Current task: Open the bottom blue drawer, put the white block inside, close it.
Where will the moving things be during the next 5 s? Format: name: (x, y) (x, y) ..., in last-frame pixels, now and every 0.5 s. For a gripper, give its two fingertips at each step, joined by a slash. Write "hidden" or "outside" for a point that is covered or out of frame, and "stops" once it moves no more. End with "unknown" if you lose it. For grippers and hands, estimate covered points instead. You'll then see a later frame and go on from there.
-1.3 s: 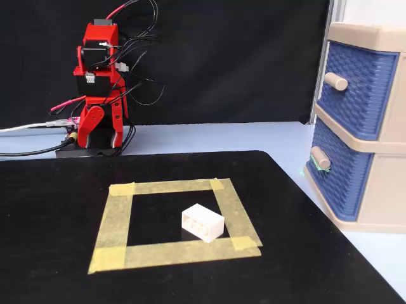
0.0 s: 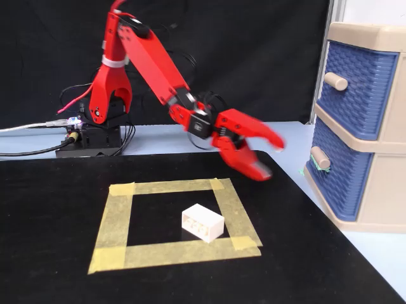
white block: (203, 223) (203, 223) (203, 223) (203, 223) (203, 223) (203, 223) (203, 223) (204, 222) (203, 222) (238, 118) hidden
blue drawer with green-marked handle: (388, 167) (388, 167) (376, 166) (323, 162) (304, 161) stops
red robot gripper: (270, 176)/(282, 146) (299, 175)/(308, 145) (309, 173)/(316, 144) (251, 168)/(258, 144) (216, 159)/(228, 132) (165, 142)/(199, 132) (167, 185)/(202, 178) (181, 224)/(214, 212) (188, 236)/(218, 222) (223, 133)/(256, 115) (250, 92)/(284, 74)

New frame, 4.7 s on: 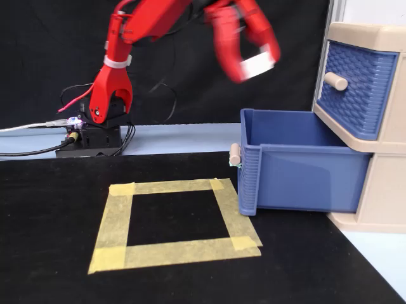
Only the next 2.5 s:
blue drawer with green-marked handle: (304, 161) (304, 161) (304, 161) (322, 162) (352, 164) (382, 167)
red robot gripper: (240, 80)/(274, 60) (256, 100)/(290, 83) (207, 116)/(241, 110) (155, 117)/(191, 118) (131, 110)/(168, 111) (106, 104)/(145, 104)

